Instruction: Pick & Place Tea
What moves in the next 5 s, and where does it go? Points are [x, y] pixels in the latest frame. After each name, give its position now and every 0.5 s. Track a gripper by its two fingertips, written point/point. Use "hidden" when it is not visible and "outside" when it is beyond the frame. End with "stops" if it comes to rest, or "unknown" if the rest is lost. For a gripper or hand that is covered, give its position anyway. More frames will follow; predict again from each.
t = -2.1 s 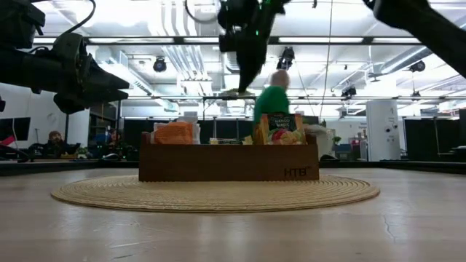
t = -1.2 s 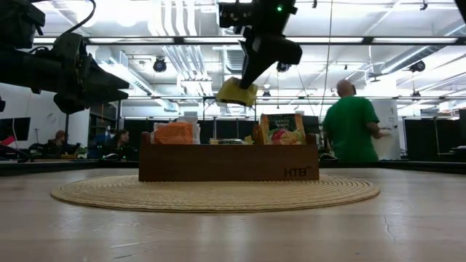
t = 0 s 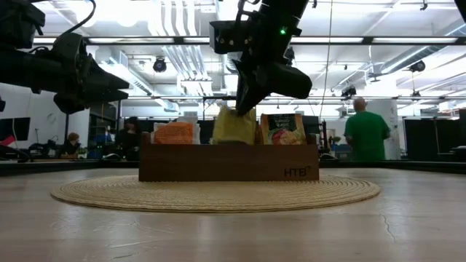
yellow tea packet with barcode: [234, 127] [235, 140] [235, 140] [235, 142] [234, 145] stops
robot's left gripper: [124, 101]/[126, 93] [124, 101]/[126, 93] [124, 101]/[126, 93] [124, 101]/[126, 94] [124, 101]/[126, 94] [124, 101]/[126, 94] [124, 101]/[126, 94] [124, 101]/[126, 94] [124, 101]/[126, 94] [127, 91]/[129, 82] [120, 52]/[124, 43]
robot's right gripper: [243, 111]/[241, 108] [235, 102]/[231, 96] [231, 105]/[231, 105] [242, 152]/[242, 152] [249, 156]/[249, 156] [241, 115]/[241, 115] [233, 131]/[233, 131] [231, 72]/[231, 72] [240, 35]/[240, 35] [299, 12]/[299, 12] outside

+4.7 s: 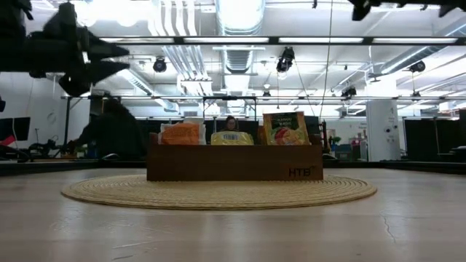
robot's left gripper: [129, 71]/[131, 61] [124, 55]/[127, 43] [127, 55]/[128, 43] [129, 47]/[129, 33] [130, 40]/[130, 26] [145, 31]/[146, 19] [171, 48]/[177, 40] [186, 85]/[194, 83] [204, 109]/[212, 108] [216, 126]/[223, 126] [210, 130]/[217, 131]
robot's right gripper: outside outside [372, 1]/[372, 1] [362, 37]/[362, 38] [358, 68]/[358, 68] [355, 84]/[355, 84] stops

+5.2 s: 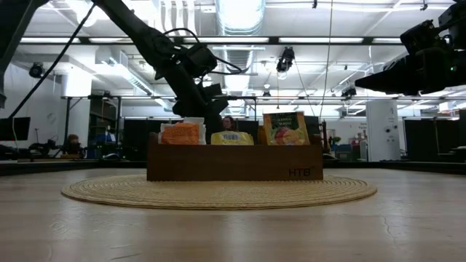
yellow tea packet with green label: hidden hidden hidden hidden hidden hidden hidden hidden [205, 96] [221, 80] [238, 92]
robot's left gripper: [210, 131]/[217, 132] [214, 129]/[221, 130] [193, 142]/[200, 142] [191, 156]/[198, 156] [192, 172]/[201, 172] [196, 167]/[197, 167] [197, 142]/[197, 142] [194, 110]/[194, 110] [206, 89]/[206, 89] [223, 70]/[223, 70] [246, 79]/[246, 79]

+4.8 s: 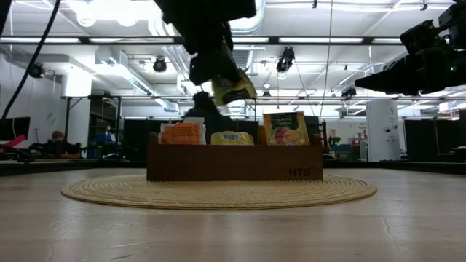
yellow tea packet with green label: [233, 86] [245, 100] [235, 123] [235, 131] [234, 137] [234, 137] [233, 133] [233, 130] [233, 129] [235, 135] [237, 140]
robot's left gripper: [235, 76]/[235, 76] [249, 87]/[249, 87] [240, 108]/[240, 108] [240, 114]/[240, 115] [241, 130]/[241, 131] [242, 119]/[240, 136] [246, 111]/[245, 129] [234, 61]/[236, 75] [235, 69]/[237, 79] [233, 114]/[234, 127] [238, 122]/[239, 137]

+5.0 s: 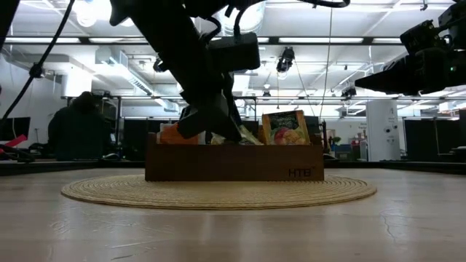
robot's left gripper: [238, 122]/[239, 137] [236, 117]/[232, 134] [236, 131]/[229, 148] [248, 108]/[243, 124] [240, 106]/[239, 122] [239, 97]/[238, 113] [229, 107]/[231, 115] [196, 134]/[199, 136] [188, 148]/[192, 151] [190, 158]/[196, 159] [189, 173]/[194, 175]

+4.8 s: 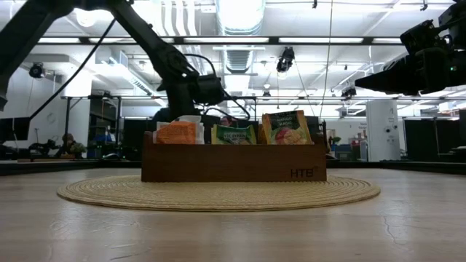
pale yellow-green tea packet: hidden hidden hidden hidden [221, 93] [229, 72] [216, 90] [220, 108] [226, 128] stops
robot's left gripper: [189, 174]/[194, 176] [192, 170]/[192, 170] [188, 159]/[188, 159] [199, 132]/[199, 132] [231, 82]/[231, 82] [241, 64]/[241, 64] [229, 89]/[229, 89] [236, 106]/[236, 106] [230, 129]/[230, 129] [232, 121]/[232, 121] [238, 119]/[235, 121]

